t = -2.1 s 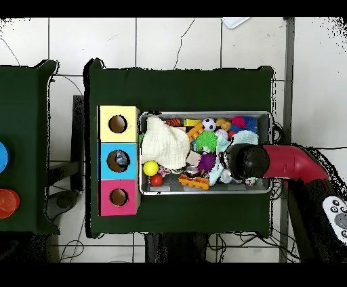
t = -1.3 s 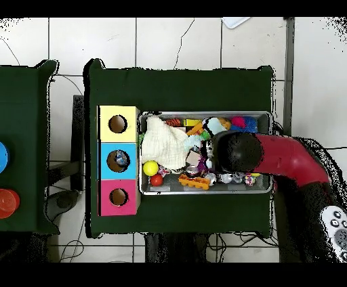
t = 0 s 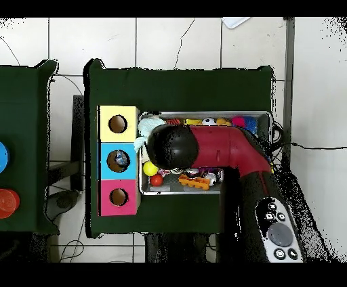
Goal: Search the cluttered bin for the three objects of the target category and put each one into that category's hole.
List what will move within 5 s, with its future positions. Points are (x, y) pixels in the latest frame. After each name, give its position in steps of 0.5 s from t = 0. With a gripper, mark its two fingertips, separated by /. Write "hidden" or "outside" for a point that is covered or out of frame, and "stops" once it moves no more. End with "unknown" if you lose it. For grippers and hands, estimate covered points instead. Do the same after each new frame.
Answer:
green spiky ball: hidden hidden hidden hidden (206, 141) (206, 141) (205, 142) hidden hidden hidden (231, 151)
gripper: (169, 135)/(181, 133) (187, 138)/(199, 136) (193, 139)/(205, 138) (208, 141)/(220, 140) (222, 135)/(233, 135) (212, 132)/(222, 131) (202, 129)/(212, 127) (199, 139)/(208, 138) (203, 143)/(207, 142) (209, 142)/(209, 142) (242, 146)/(242, 146)

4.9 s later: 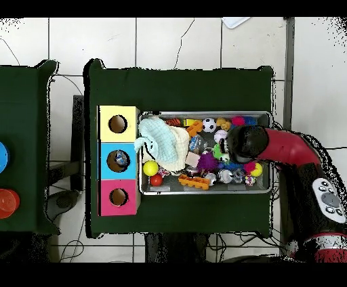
green spiky ball: (223, 151) (261, 155) (260, 155) (250, 152) hidden (232, 136) stops
gripper: (233, 146)/(233, 146) (263, 146)/(263, 146) (260, 148)/(270, 147) (249, 146)/(259, 144) (217, 142)/(227, 138) (193, 129)/(203, 124) (198, 137)/(207, 133) (198, 149)/(207, 145) (200, 147)/(209, 143) (201, 143)/(209, 140) (205, 142)/(205, 142)

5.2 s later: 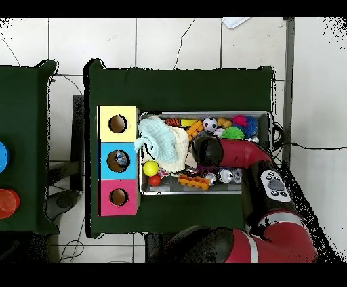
gripper: (205, 142)/(205, 142) (213, 143)/(213, 143) (223, 140)/(223, 140) (222, 137)/(222, 137) (219, 139)/(219, 139) (211, 141)/(222, 139) (201, 142)/(211, 139) (188, 141)/(198, 138) (192, 139)/(202, 137) (195, 136)/(205, 133) (203, 132)/(203, 132)

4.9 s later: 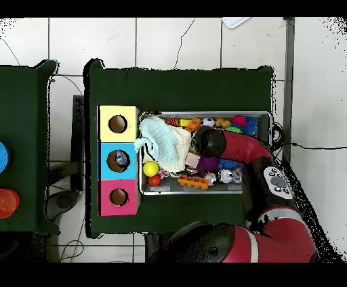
gripper: (203, 132)/(203, 132) (203, 133)/(203, 133) (203, 140)/(203, 140) (208, 133)/(219, 131) (213, 128)/(224, 126) (199, 137)/(210, 135) (193, 138)/(203, 135) (191, 142)/(201, 139) (191, 141)/(194, 140) (192, 142)/(192, 142) (189, 141)/(199, 139)

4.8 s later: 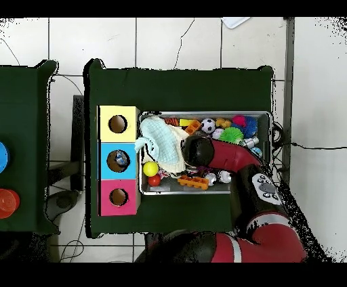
gripper: (191, 142)/(194, 141) (191, 139)/(201, 136) (203, 134)/(213, 132) (210, 133)/(213, 132) (210, 133)/(212, 133) (211, 138)/(211, 138) (219, 132)/(219, 132) (214, 135)/(225, 134) (207, 139)/(218, 138) (197, 139)/(207, 136) (197, 135)/(207, 133)

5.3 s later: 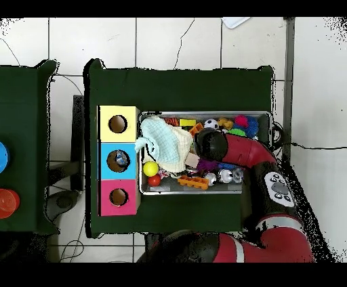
gripper: (203, 135)/(213, 133) (208, 132)/(218, 130) (204, 137)/(214, 135) (196, 146)/(206, 145) (209, 127)/(218, 125) (210, 130)/(220, 129) (204, 140)/(214, 138) (206, 142)/(215, 140) (205, 143)/(214, 142) (209, 143)/(212, 142) (209, 143)/(212, 142)

